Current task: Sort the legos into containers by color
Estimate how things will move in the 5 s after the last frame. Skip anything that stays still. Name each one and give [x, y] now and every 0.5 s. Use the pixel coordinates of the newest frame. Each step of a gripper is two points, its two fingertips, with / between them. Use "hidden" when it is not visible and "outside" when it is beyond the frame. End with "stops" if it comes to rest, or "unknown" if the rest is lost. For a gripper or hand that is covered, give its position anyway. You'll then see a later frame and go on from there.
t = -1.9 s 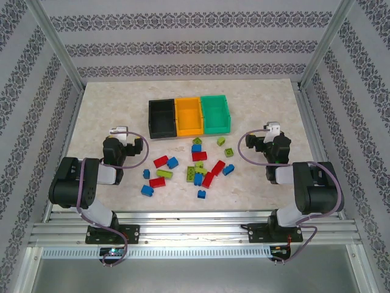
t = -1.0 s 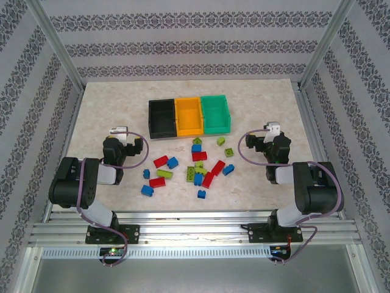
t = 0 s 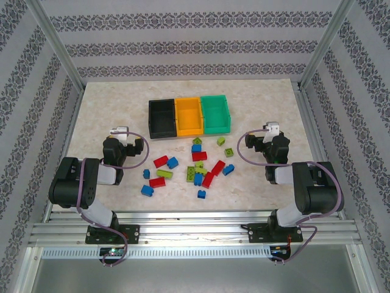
blue square lego brick: [172, 162] [172, 162] [172, 162] [172, 162] [172, 162] [172, 162] [172, 163] [170, 157] [166, 130] [166, 120] [167, 112]
robot's left gripper: [118, 136]/[138, 137] [112, 129]/[133, 129] [134, 147]/[150, 142] [157, 158]/[175, 157] [164, 158]/[181, 161] [167, 159]/[181, 166] [170, 158]/[180, 166] [170, 159]/[175, 163] [162, 117]/[167, 119] [153, 118]/[166, 122] [138, 131]/[151, 134]
robot's right gripper: [250, 132]/[270, 131] [251, 125]/[274, 125] [223, 143]/[241, 143] [221, 147]/[240, 146] [223, 145]/[243, 144] [224, 145]/[243, 144] [224, 145]/[243, 145] [223, 146]/[243, 145] [223, 146]/[243, 145] [223, 147]/[242, 146] [204, 148]/[219, 146]

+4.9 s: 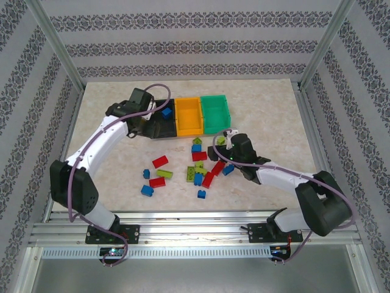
blue square lego brick: [196, 148] hidden hidden hidden [161, 117] [158, 115] [157, 114] [157, 114] [157, 114] hidden [157, 113]
robot's left gripper: [140, 129]/[153, 132] [140, 133]/[153, 135] [143, 136]/[156, 138] [135, 131]/[148, 133] [133, 131]/[146, 133] [132, 131]/[145, 132] [122, 132]/[134, 130] [117, 134]/[129, 130] stops
robot's right gripper: [210, 148]/[225, 147] [189, 147]/[203, 145] [191, 151]/[199, 148] [177, 131]/[185, 129] [161, 112]/[172, 110] [170, 151]/[181, 147] [143, 169]/[152, 164] [142, 174]/[151, 168] [144, 171]/[147, 169] [150, 136]/[153, 135] [159, 117]/[167, 115]

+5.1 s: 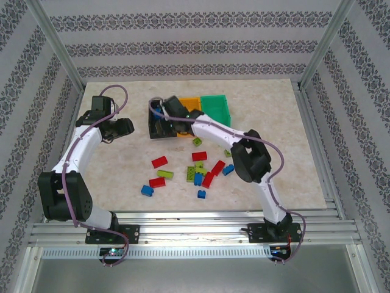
small blue lego brick: hidden [159, 129] [159, 129] [159, 129] hidden hidden [158, 120] stops
blue square lego brick: [147, 190] [147, 190] hidden hidden [156, 140] hidden [166, 123] stops
robot's right gripper: [160, 127]/[168, 125] [148, 178]/[155, 172] [144, 193]/[151, 185] [142, 198]/[148, 191] [150, 172]/[155, 167] [158, 120]/[167, 116] [173, 145]/[183, 141] [193, 173]/[202, 169] [196, 182]/[205, 179] [189, 181]/[200, 176] [188, 181]/[197, 177]

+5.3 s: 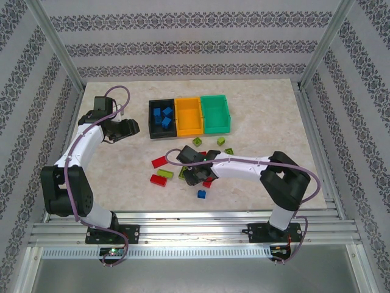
small blue lego brick: [201, 194] [201, 194] [201, 194] [201, 194] hidden hidden hidden hidden hidden hidden [161, 154]
robot's right gripper: [190, 178]/[196, 175] [173, 133]/[179, 131] [156, 118]/[165, 116] [171, 144]/[180, 140] [196, 189]/[206, 184] [195, 194]/[205, 190] [189, 196]/[199, 191] [179, 179]/[186, 175] [164, 128]/[172, 125] [180, 142]/[190, 139] [159, 161]/[169, 156]

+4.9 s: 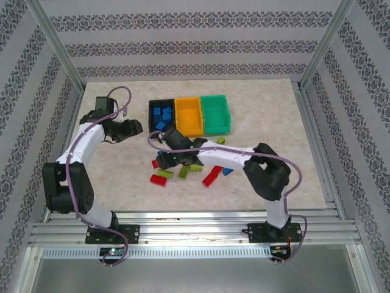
small blue lego brick: [161, 154] hidden hidden hidden [160, 117] stops
long red lego brick: [218, 168] [218, 168] [218, 168] [218, 168] [218, 168] [218, 168] [218, 168] [214, 164] [209, 160] stops
robot's right gripper: [161, 161]/[171, 156] [156, 157]/[166, 152] [159, 153]/[164, 151] [159, 119]/[166, 117] [169, 134]/[178, 130] [210, 151]/[221, 148] [226, 164]/[238, 163] [221, 168]/[233, 167] [221, 173]/[227, 172] [207, 157]/[213, 156] [171, 126]/[176, 125]

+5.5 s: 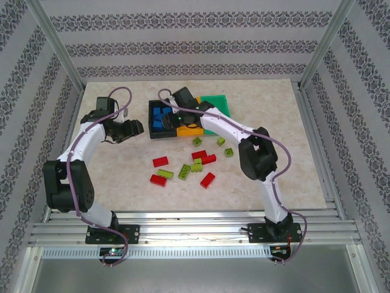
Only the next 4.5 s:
long red lego brick: [160, 162] [160, 162] [160, 162] [160, 162] [160, 162] [160, 162] [158, 162] [153, 166] [147, 172] [146, 173]
robot's left gripper: [130, 136]/[141, 131] [132, 138]/[143, 133] [133, 139]/[144, 134] [136, 138]/[146, 133] [151, 148]/[163, 147] [155, 154]/[169, 160] [153, 159]/[168, 166] [156, 161]/[164, 164] [146, 151]/[160, 157] [141, 173]/[152, 177]
robot's right gripper: [166, 122]/[174, 120] [189, 148]/[197, 145] [191, 153]/[200, 148] [193, 149]/[202, 145] [202, 146]/[211, 143] stops

